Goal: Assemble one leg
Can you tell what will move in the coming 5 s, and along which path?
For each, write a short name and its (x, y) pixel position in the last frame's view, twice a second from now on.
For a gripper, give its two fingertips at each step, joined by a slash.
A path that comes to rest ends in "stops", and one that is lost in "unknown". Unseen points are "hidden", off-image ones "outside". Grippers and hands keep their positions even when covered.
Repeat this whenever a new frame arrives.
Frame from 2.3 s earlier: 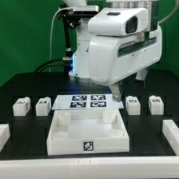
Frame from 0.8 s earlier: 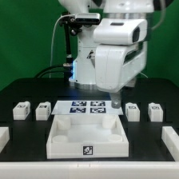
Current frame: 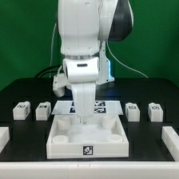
white square tabletop: (88, 137) (88, 137) (89, 138) (96, 139) (115, 144) (131, 149) stops
gripper: (83, 122)/(81, 110) (83, 127)/(81, 117) (82, 123)/(82, 121) (82, 123)/(82, 121) (109, 127)/(108, 125) (120, 132)/(119, 131) (122, 132)/(122, 131) (123, 138)/(120, 126) (123, 139)/(120, 125) (131, 114)/(134, 104) (148, 96)/(161, 89)

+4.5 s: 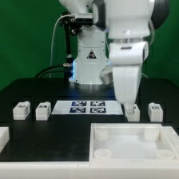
white table leg with tags: (156, 112) (156, 112) (156, 112) (156, 112) (156, 112) (156, 112) (156, 112) (156, 112) (158, 112) (160, 112) (158, 102)
gripper: (131, 114)/(134, 104) (148, 96)/(161, 89) (146, 98)/(170, 93) (150, 102)/(177, 99) (147, 101)/(174, 99) (147, 101)/(173, 100) (146, 104)/(171, 103) (147, 109)/(170, 108) (152, 110)/(167, 109) (154, 110)/(165, 109) (154, 103)/(165, 102)

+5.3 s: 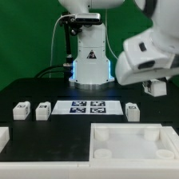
white table leg with tags: (156, 87) (158, 84) (166, 78) (170, 79) (168, 105) (168, 127) (167, 131) (168, 132) (168, 134) (168, 135) (168, 136)
gripper: (149, 84)/(161, 82) (150, 80)/(163, 77) (160, 68)/(174, 66) (161, 68)/(176, 67) (157, 100)/(172, 98) (158, 124)/(173, 122) (157, 123)/(171, 121) (159, 124)/(173, 121) (157, 130)/(172, 127) (152, 132)/(177, 128) (148, 133)/outside

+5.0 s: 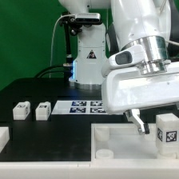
gripper: (148, 133)/outside (149, 125)/outside (163, 124)/outside (149, 134)/outside (154, 133)/(174, 127) (157, 131)/(174, 130) (166, 128)/(177, 133) (164, 127)/outside (155, 129)/outside (147, 135)/outside (158, 133)/(176, 133)

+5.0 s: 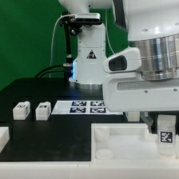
gripper: (158, 133)/(176, 133) (157, 132)/(168, 137) (157, 129)/(166, 140) (155, 130)/outside (151, 135)/outside (160, 134)/(177, 135) (167, 133)/(175, 139) (164, 131)/(177, 142) (155, 132)/outside (152, 135)/outside (161, 134)/(177, 135)

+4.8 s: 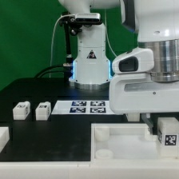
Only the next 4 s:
white square tabletop: (134, 150) (134, 150) (134, 150) (134, 150) (134, 150) (134, 150) (134, 150) (134, 149) (134, 146)
gripper: (160, 134)/outside (164, 132)/(177, 137) (171, 132)/(175, 139) (164, 130)/outside (154, 133)/outside (150, 136)/outside (160, 135)/(176, 138) (162, 133)/(168, 140) (165, 132)/(164, 140)

